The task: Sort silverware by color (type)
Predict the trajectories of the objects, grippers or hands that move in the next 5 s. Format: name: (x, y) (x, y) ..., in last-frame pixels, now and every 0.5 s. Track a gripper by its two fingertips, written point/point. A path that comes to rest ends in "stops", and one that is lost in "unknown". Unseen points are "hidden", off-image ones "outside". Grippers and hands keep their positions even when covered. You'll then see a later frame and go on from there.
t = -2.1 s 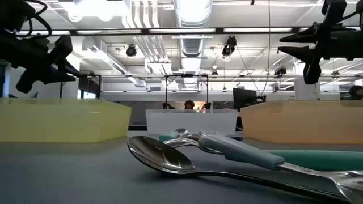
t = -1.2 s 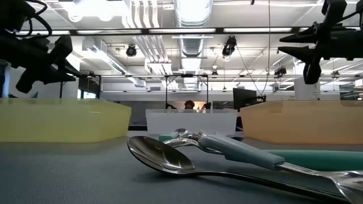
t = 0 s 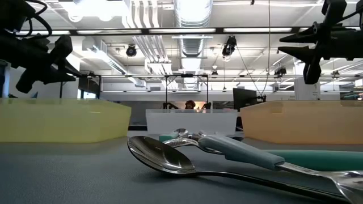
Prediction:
robot's right gripper: (276, 50)/(276, 55) (276, 50)/(276, 55) (276, 50)/(276, 55) (276, 54)/(276, 59) (277, 57)/(277, 62) (275, 55)/(276, 60) (284, 71)/(287, 73) (303, 95)/(309, 95) (295, 107)/(305, 107) (291, 125)/(300, 125) (297, 139)/(302, 138)

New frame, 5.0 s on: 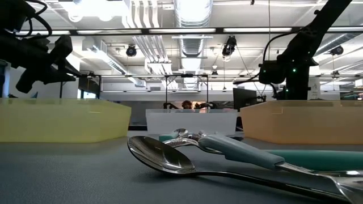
robot's right gripper: (297, 139)/(302, 138) (291, 125)/(293, 125) (265, 82)/(267, 83) (293, 91)/(294, 93) (309, 97)/(308, 100) (268, 83)/(271, 87) (254, 110)/(259, 110) (254, 128)/(257, 127) (260, 133)/(262, 133) (261, 133)/(264, 133) (260, 131)/(262, 130)

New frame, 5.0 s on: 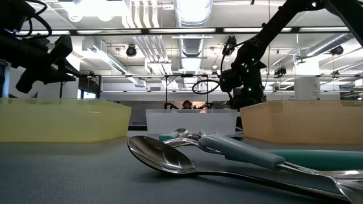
all-metal spoon: (240, 130) (240, 130) (240, 130) hidden (214, 86) hidden hidden hidden hidden hidden hidden
robot's right gripper: (260, 131)/(262, 130) (263, 131)/(267, 130) (268, 133)/(268, 133) (257, 111)/(257, 111) (210, 79)/(210, 79) (200, 81)/(202, 83) (253, 101)/(257, 100) (270, 120)/(274, 119) (268, 133)/(271, 133) (252, 111)/(252, 111) (202, 74)/(202, 75)

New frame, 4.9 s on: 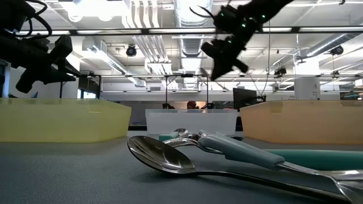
orange plastic bin: (306, 122) (306, 122) (306, 122) (306, 122) (306, 122) (306, 122) (306, 122) (286, 111) (273, 107) (273, 113) (277, 121)
all-metal spoon: (213, 80) (191, 93) hidden hidden hidden hidden hidden hidden hidden hidden hidden
gray-handled spoon: (200, 136) (200, 136) (200, 136) (200, 136) (200, 136) (200, 136) (200, 136) (201, 136) (202, 136) (204, 135) (203, 116)
robot's right gripper: (210, 76)/(210, 76) (191, 91)/(192, 92) (180, 78)/(185, 82) (174, 82)/(179, 85) (194, 114)/(201, 117) (208, 121)/(215, 122) (204, 121)/(211, 123) (208, 146)/(216, 148) (206, 140)/(213, 141) (207, 139)/(207, 139) (203, 115)/(203, 115)

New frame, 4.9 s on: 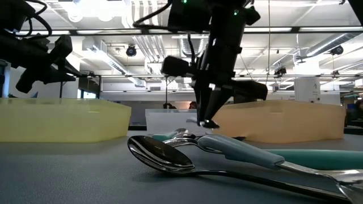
gray-handled spoon: (205, 123) (197, 88) (192, 66) (192, 63) (174, 50) (156, 38) (141, 37) (139, 33) (137, 30) (133, 25) (126, 26)
robot's left gripper: (76, 79)/(80, 75) (76, 79)/(80, 75) (76, 79)/(80, 75) (80, 78)/(83, 73) (96, 43)/(95, 35) (104, 41)/(103, 33) (114, 27)/(113, 18) (120, 38)/(118, 23) (129, 26)/(127, 10) (133, 7)/(133, 5) (130, 3)/(130, 1)
robot's right gripper: (203, 122)/(203, 122) (193, 77)/(194, 77) (188, 65)/(188, 65) (188, 64)/(188, 64) (169, 51)/(169, 51) (156, 35)/(156, 35) (141, 35)/(141, 35) (139, 31)/(139, 31) (136, 27)/(136, 27) (134, 24)/(135, 24) (136, 16)/(139, 21)

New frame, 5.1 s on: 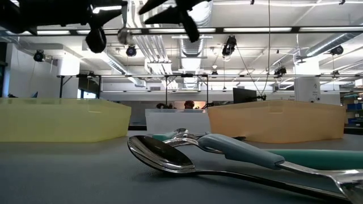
orange plastic bin: (277, 121) (277, 121) (277, 121) (278, 121) (280, 121) (290, 121) (299, 122) (303, 122) stops
gray-handled spoon: (124, 26) (64, 79) hidden hidden hidden hidden hidden hidden hidden hidden hidden
robot's left gripper: (128, 9)/(128, 7) (89, 62)/(89, 61) (76, 75)/(76, 72) (82, 75)/(81, 72) (93, 66)/(94, 63) (97, 63)/(99, 58) (103, 59)/(105, 53) (103, 59)/(106, 53) (122, 73)/(125, 66) (144, 95)/(149, 88) (154, 109)/(161, 106)
robot's right gripper: (144, 14)/(149, 21) (232, 50)/(236, 52) (261, 84)/(262, 83) (284, 110)/(284, 108) (334, 113)/(334, 111) outside outside outside (341, 63)/(344, 64) (327, 73)/(330, 73) (328, 74)/(330, 74)

